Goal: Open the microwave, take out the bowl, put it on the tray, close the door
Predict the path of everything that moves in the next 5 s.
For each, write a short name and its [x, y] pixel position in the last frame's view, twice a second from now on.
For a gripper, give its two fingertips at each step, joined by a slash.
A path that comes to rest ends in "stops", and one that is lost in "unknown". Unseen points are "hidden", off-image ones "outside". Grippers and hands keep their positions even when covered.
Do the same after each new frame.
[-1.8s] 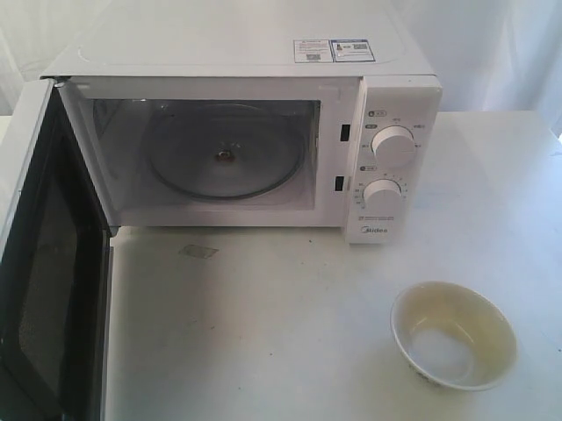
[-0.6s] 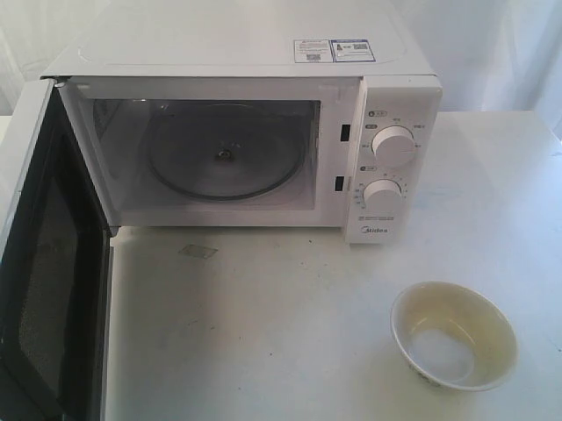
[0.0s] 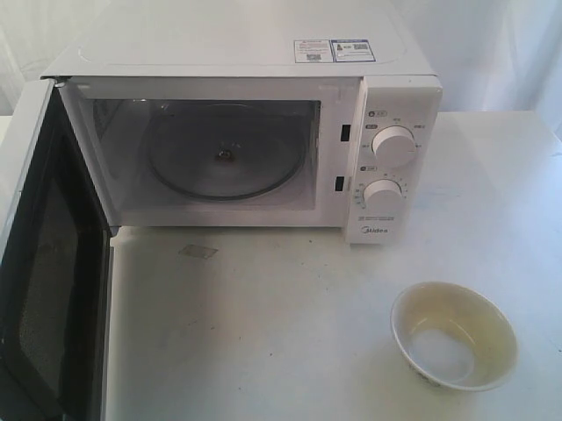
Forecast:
white microwave door: [53, 256] [53, 256] [53, 256] [53, 256] [134, 235] [191, 206] [185, 202] [202, 184] [203, 178] [205, 166] [205, 164]
robot's left gripper: outside outside outside outside [4, 263]/[6, 263] outside [46, 138]/[49, 139] [44, 132]/[46, 132] outside outside outside
robot's right gripper: outside outside outside outside outside [349, 251]/[349, 251] [314, 174]/[314, 174] [229, 176]/[229, 176] [268, 153]/[268, 153] [303, 138]/[303, 138] [301, 125]/[301, 125]

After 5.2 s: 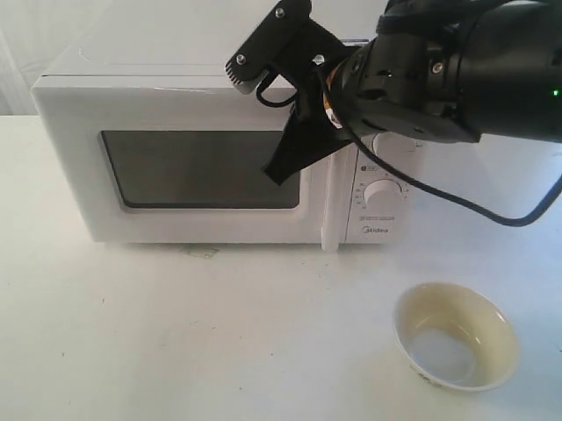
robot's right gripper: [309, 118]/[309, 117] [314, 109]/[314, 109] [346, 80]/[346, 80] [364, 67]/[364, 67] [375, 57]/[375, 57] outside outside outside outside outside outside

